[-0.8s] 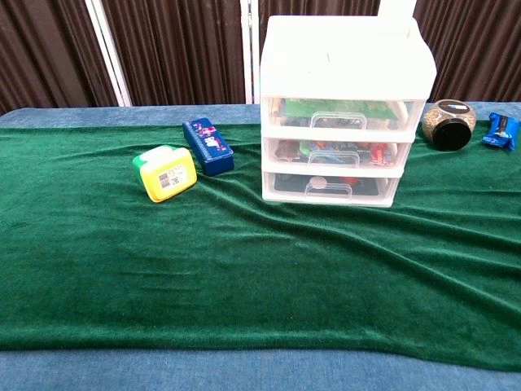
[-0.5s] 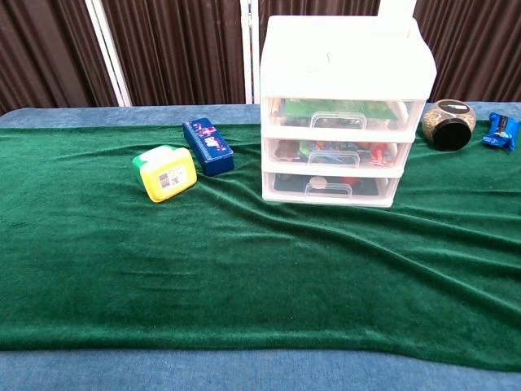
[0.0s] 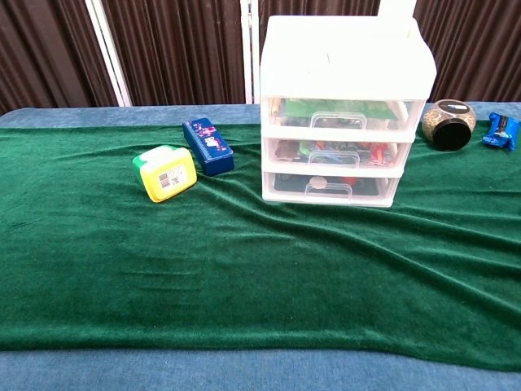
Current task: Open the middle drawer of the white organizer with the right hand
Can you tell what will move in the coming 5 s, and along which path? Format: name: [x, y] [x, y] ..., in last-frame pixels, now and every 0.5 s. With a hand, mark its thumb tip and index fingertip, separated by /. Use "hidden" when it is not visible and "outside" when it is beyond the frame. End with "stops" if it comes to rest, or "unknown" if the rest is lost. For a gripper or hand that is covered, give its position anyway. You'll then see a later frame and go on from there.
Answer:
right robot hand: outside [443, 222]/[403, 170] [395, 208]/[366, 169] [345, 197]/[329, 168] [327, 196]/[318, 167] [322, 191]/[319, 164] [317, 186]/[311, 165] [312, 182]/[303, 164] [312, 184]/[295, 168] [321, 184]/[297, 165] [338, 182]/[311, 157]

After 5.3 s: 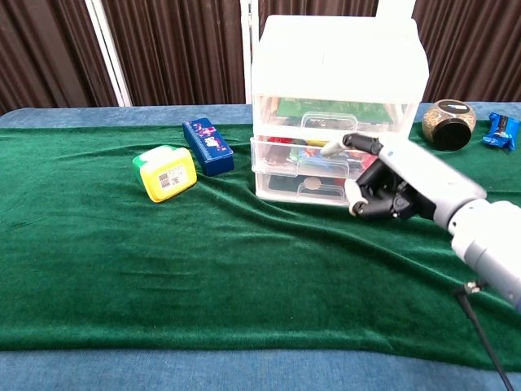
clear plastic drawer with colorful items: [327, 156] [327, 156] [327, 156] [327, 156] [327, 164] [331, 171] [337, 176] [341, 182] [343, 184] [344, 187] [345, 191]
white plastic organizer: [336, 109] [336, 109] [336, 109] [336, 109] [336, 109] [339, 110] [343, 112] stops
right robot hand: [349, 181]/[322, 152] [357, 172]/[333, 135] [350, 175]/[328, 145] [342, 174]/[322, 156] [341, 171]/[323, 169] [351, 176]/[331, 181] [361, 179]/[342, 186] [366, 182]/[351, 191] [372, 184]/[357, 196] [379, 182]/[360, 186] [383, 174]/[355, 159]

